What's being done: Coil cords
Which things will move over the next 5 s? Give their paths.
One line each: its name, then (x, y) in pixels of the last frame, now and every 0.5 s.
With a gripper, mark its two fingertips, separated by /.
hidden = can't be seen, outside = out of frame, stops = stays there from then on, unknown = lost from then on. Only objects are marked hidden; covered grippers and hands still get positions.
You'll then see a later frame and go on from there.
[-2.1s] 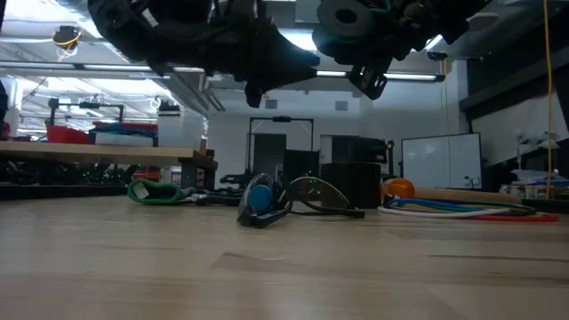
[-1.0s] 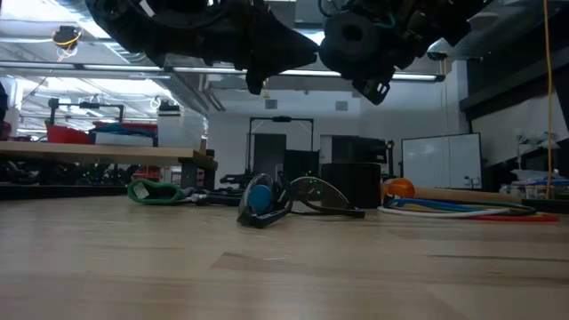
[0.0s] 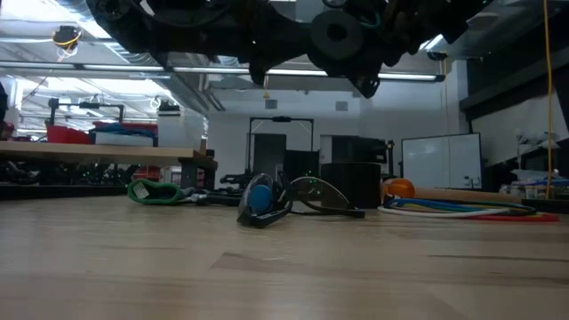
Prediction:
grey spool of green wire: (335, 43) (334, 49) (327, 66) (313, 115) (309, 167) (314, 189) (319, 194) (325, 195) stops
blue cylinder: (261, 196) (261, 196) (261, 196) (261, 196) (261, 196) (256, 196) (242, 196) (235, 196) stops
work glove with green cuff: (181, 194) (181, 194) (181, 194) (181, 194) (180, 194) (177, 194) (174, 194) (167, 194) stops
robot's left gripper: (319, 45)/(319, 38) (319, 41)/(319, 41) (315, 61)/(315, 61) (295, 109)/(295, 109) (299, 169)/(299, 169) (298, 193)/(298, 193) (294, 198)/(301, 188) (282, 184)/(289, 172) (284, 81)/(284, 70) (206, 25)/(205, 16) (182, 34)/(179, 25)
robot's right gripper: (330, 74)/(330, 74) (331, 71)/(330, 77) (361, 82)/(360, 88) (394, 122)/(393, 125) (395, 127)/(394, 129) (396, 128)/(395, 130) (397, 129)/(396, 130) (404, 129)/(402, 131) (409, 85)/(409, 87) (449, 23)/(448, 27) (468, 37)/(467, 42)

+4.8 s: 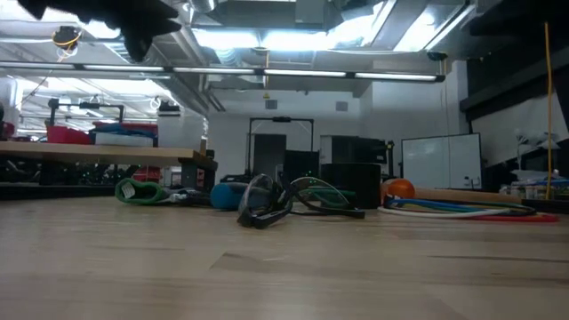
robot's left gripper: (182, 28)/(179, 19) (177, 48)/(174, 38) (165, 57)/(161, 47) (158, 66)/(154, 56) (158, 47)/(154, 39) (161, 62)/(159, 55) (161, 65)/(159, 57) (161, 66)/(159, 58) (161, 66)/(159, 59) (161, 85)/(159, 78) (160, 91)/(159, 86)
robot's right gripper: (469, 27)/(469, 31) (461, 53)/(461, 58) (455, 74)/(454, 79) (451, 85)/(451, 90) (451, 85)/(450, 89) (460, 61)/(459, 66) (468, 50)/(466, 55) (452, 78)/(451, 83) (443, 93)/(442, 98) (442, 103)/(441, 107) (442, 104)/(441, 108)

